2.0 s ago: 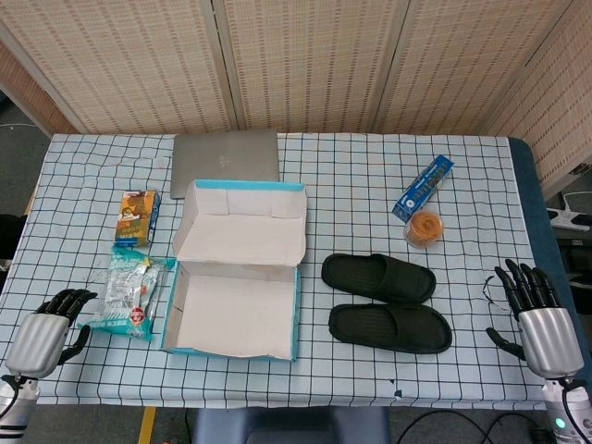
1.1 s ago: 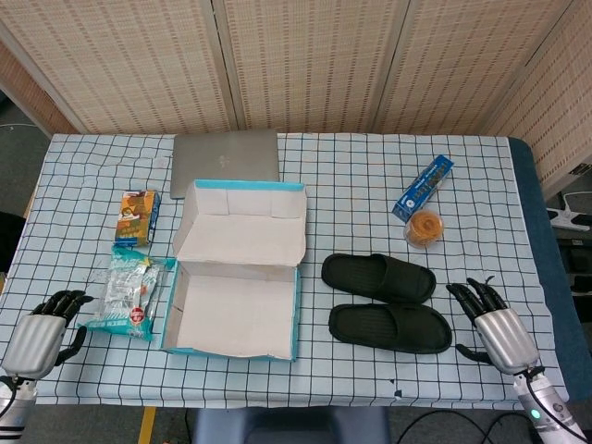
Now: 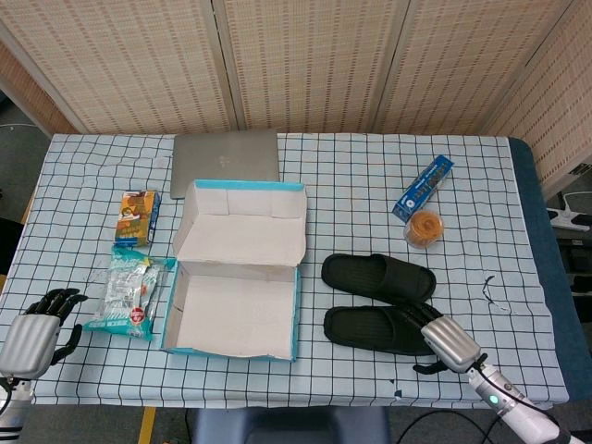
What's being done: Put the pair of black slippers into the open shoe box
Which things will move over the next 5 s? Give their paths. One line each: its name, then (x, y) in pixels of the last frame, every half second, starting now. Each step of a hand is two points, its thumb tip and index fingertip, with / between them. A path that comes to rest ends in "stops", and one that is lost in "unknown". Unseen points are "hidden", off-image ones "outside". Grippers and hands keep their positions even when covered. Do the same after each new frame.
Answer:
black slipper: (385, 330) (385, 330) (385, 330) (388, 326) (389, 320) (381, 304) (292, 297) (225, 321) (235, 328) stops
right robot hand: (413, 367)/(397, 310) (406, 360)/(385, 304) (402, 358)/(380, 302) (404, 353)/(390, 301) (406, 348)/(393, 296) (399, 335)/(385, 282) (318, 327)/(296, 276) (256, 348)/(228, 297) (252, 352)/(229, 306) (244, 352)/(223, 308) (245, 354)/(226, 310)

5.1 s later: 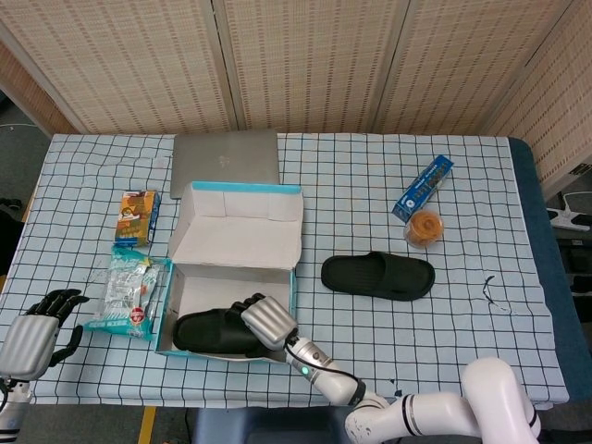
black slipper: (378, 276) (378, 276) (378, 276) (378, 276) (378, 276) (380, 272) (362, 255) (279, 288) (235, 292) (222, 296) (229, 298)
right robot hand: (246, 354)/(227, 311) (254, 354)/(221, 295) (316, 320)/(288, 261) (390, 296)/(372, 239) (388, 300)/(374, 248) (393, 293)/(379, 251) (373, 282)/(356, 242) (295, 311)/(275, 279) (249, 315)/(229, 284) (235, 318)/(215, 287) (239, 320)/(220, 291)

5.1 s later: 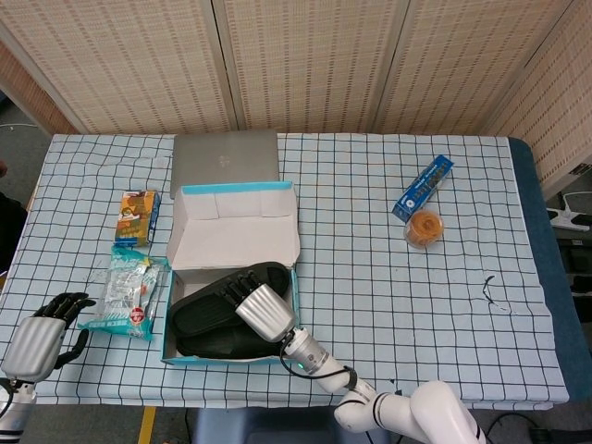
right robot hand: (240, 320)/(220, 291) (240, 320)/(222, 291) (253, 315)/(220, 275) (260, 309)/(227, 269) (259, 305)/(233, 272) (260, 305)/(238, 276) (267, 308)/(245, 278) (273, 305)/(251, 277) (276, 305)/(253, 277) (278, 306)/(253, 279) (282, 304)/(256, 278)

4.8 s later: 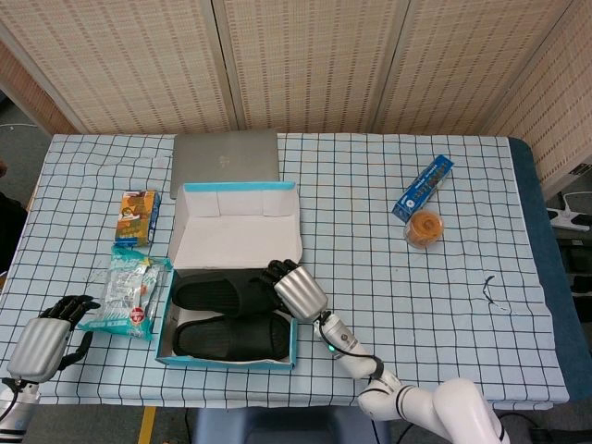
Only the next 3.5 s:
black slipper: (232, 338) (243, 333) stops
black slipper: (232, 291) (240, 288) (240, 288) (240, 287) (241, 286) (243, 285) stops
open teal and white shoe box: (233, 275) (240, 271) (240, 271) (241, 271) (242, 270) (244, 270) stops
right robot hand: (278, 307)/(252, 281) (286, 300)/(261, 274) (280, 306)/(251, 278) (246, 320)/(224, 291) (244, 327)/(222, 300) (245, 330)/(223, 304) (248, 330)/(224, 306) (250, 335)/(220, 313)

